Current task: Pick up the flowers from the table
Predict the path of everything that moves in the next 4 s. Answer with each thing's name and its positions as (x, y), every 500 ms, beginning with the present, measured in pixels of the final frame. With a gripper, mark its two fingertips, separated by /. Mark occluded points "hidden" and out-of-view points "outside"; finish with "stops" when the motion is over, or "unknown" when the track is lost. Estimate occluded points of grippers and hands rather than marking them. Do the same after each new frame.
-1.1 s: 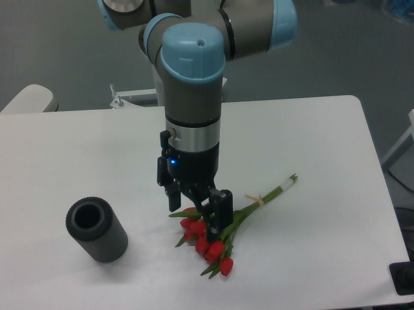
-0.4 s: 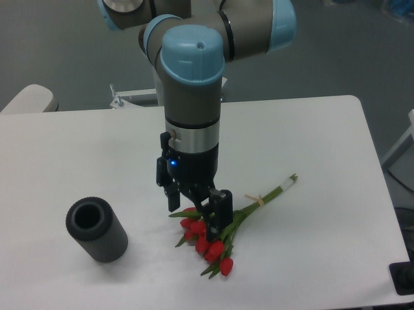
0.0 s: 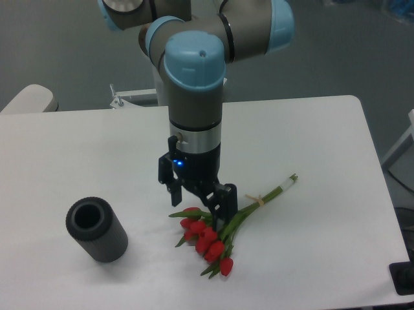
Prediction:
bouquet of red tulips: (223, 229) (223, 229) (223, 229) (223, 229) (222, 230) (220, 232) (213, 237) (177, 233) (134, 227)
gripper: (215, 229)/(178, 206) (250, 209)/(215, 193) (248, 225)/(219, 205) (246, 219)/(220, 197) (238, 227)/(212, 206) (233, 229)/(223, 221) (229, 230)/(221, 224) (203, 233)/(194, 226) (154, 232)/(143, 222)

